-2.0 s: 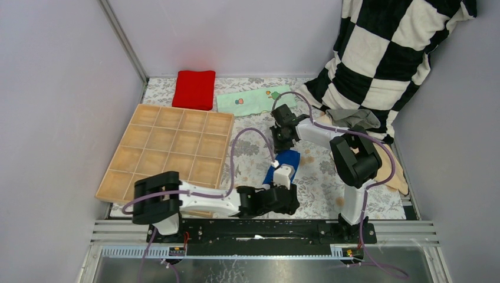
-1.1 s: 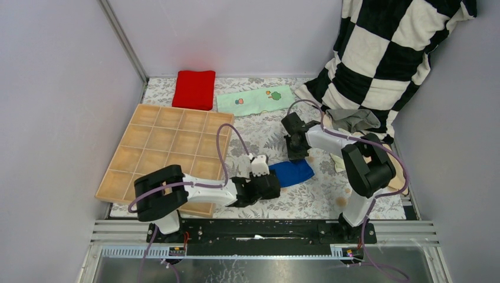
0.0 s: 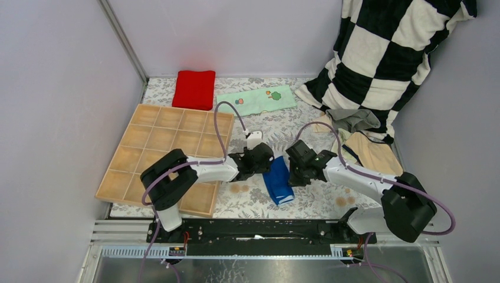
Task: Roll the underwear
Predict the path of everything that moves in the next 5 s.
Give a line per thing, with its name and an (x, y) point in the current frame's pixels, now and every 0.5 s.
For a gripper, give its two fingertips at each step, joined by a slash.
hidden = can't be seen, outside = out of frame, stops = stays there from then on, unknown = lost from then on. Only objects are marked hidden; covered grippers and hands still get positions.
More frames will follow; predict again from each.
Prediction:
robot's left gripper: (258, 163)/(267, 163) (240, 171)/(250, 170) (256, 165)/(265, 164) (254, 154)/(262, 153) (228, 135)/(248, 131) (212, 138)/(232, 134) (210, 150)/(231, 149) (219, 163)/(236, 163) (226, 163)/(242, 163) (231, 164)/(245, 165) (231, 167)/(245, 167)
robot's right gripper: (289, 184)/(291, 184) (297, 180)/(300, 180) (294, 192)/(297, 192) (284, 189)/(287, 189) (288, 163)/(303, 164) (287, 159)/(306, 154) (285, 158)/(302, 146) (281, 171)/(293, 153) (289, 201)/(288, 180) (286, 201)/(282, 184) (282, 201)/(278, 187)

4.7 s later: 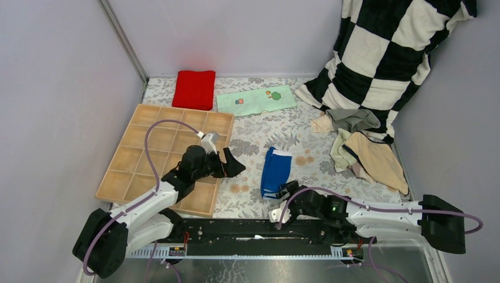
blue underwear with white trim: (276, 173) (275, 172) (275, 172) (275, 170) (270, 171) (264, 173) (263, 175) (264, 174) stops
robot's left gripper: (231, 166)/(245, 166) (232, 167)/(246, 168) (233, 168)/(246, 168) (233, 170)/(246, 170) (234, 170)/(247, 170) (234, 171)/(247, 172) (237, 170)/(250, 171) (239, 175)/(253, 176) (242, 178)/(256, 180) (243, 176)/(255, 178) (250, 176)/(258, 177)
robot's right gripper: (285, 202)/(280, 186) (281, 200)/(277, 188) (279, 197)/(276, 189) (277, 193)/(277, 191) (268, 192)/(268, 192) (261, 192)/(261, 192) (260, 195)/(260, 195) (263, 189)/(263, 189) (261, 185)/(262, 185) stops

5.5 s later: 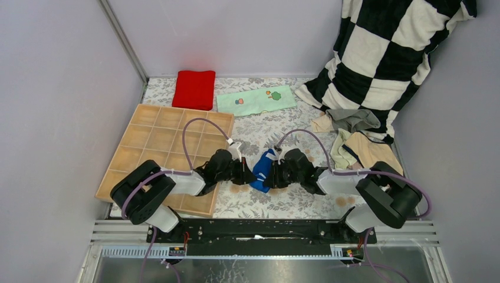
robot's left gripper: (257, 177)/(257, 177) (256, 178)/(256, 178) (253, 179)/(253, 179) (253, 180)/(253, 180) (254, 181)/(254, 181) (249, 181)/(257, 179) (245, 173)/(254, 170) (243, 174)/(252, 172) (243, 179)/(252, 177) (246, 179)/(255, 177) (247, 180)/(256, 178)
robot's right gripper: (263, 183)/(266, 183) (270, 176)/(280, 169) (265, 198)/(268, 182) (265, 203)/(264, 187) (263, 196)/(263, 186) (262, 190)/(262, 190) (258, 195)/(258, 195) (261, 192)/(261, 192) (260, 189)/(260, 189) stops

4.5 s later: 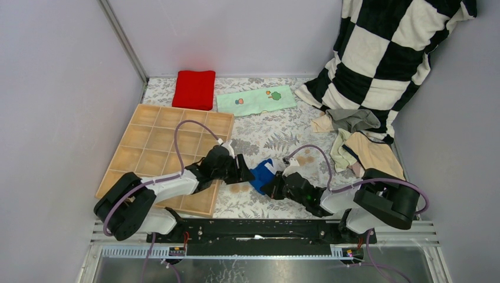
robot's left gripper: (246, 179)/(255, 177) (247, 180)/(256, 178) (248, 178)/(259, 176) (252, 176)/(262, 174) (259, 174)/(260, 173) (258, 174)/(259, 174) (253, 177)/(254, 177) (250, 181)/(252, 181) (251, 182)/(252, 182) (251, 183)/(253, 182) (246, 186)/(256, 179)
robot's right gripper: (262, 188)/(262, 188) (261, 187)/(261, 187) (265, 187)/(265, 187) (265, 187)/(265, 187) (266, 186)/(266, 186) (272, 181)/(280, 181) (270, 178)/(278, 169) (259, 206)/(260, 190) (255, 199)/(256, 185) (256, 191)/(256, 190) (258, 193)/(258, 193)

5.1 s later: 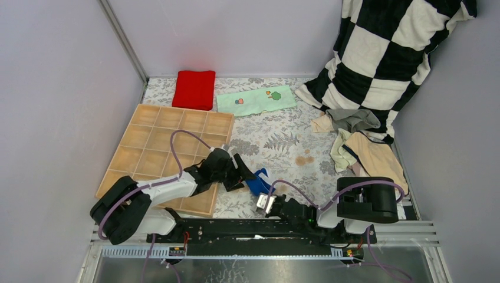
blue underwear with white trim: (259, 184) (260, 184) (261, 184) (263, 184) (267, 184) (270, 183) (271, 183) (272, 184) (274, 185) (269, 188) (264, 188)
robot's left gripper: (245, 184)/(256, 177) (244, 183)/(255, 177) (248, 185)/(260, 179) (255, 181)/(267, 176) (261, 179)/(270, 175) (264, 179)/(275, 175) (265, 179)/(277, 174) (267, 179)/(279, 174) (272, 179)/(274, 179) (264, 182)/(266, 181) (259, 183)/(261, 183)
robot's right gripper: (260, 194)/(260, 194) (262, 190)/(262, 190) (264, 189)/(264, 189) (266, 188)/(266, 188) (269, 188)/(269, 188) (271, 187)/(271, 187) (273, 183)/(273, 183) (275, 188)/(275, 188) (276, 189)/(277, 189) (281, 185)/(289, 184) (258, 195)/(270, 180)

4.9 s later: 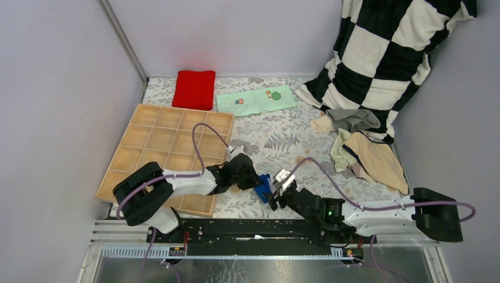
robot's left gripper: (259, 183)/(261, 182) (259, 184)/(261, 183) (258, 184)/(260, 184) (247, 182)/(259, 177) (245, 183)/(259, 178) (257, 187)/(272, 184) (265, 191)/(277, 189) (270, 188)/(270, 188) (270, 188)/(270, 188) (269, 187)/(269, 187) (253, 184)/(265, 179)
robot's right gripper: (262, 192)/(274, 179) (256, 204)/(264, 189) (258, 191)/(258, 191) (267, 196)/(267, 196) (274, 194)/(274, 194) (274, 197)/(274, 197) (272, 200)/(272, 200) (270, 201)/(276, 197) (265, 204)/(277, 190) (270, 198)/(272, 195) (271, 198)/(273, 196)

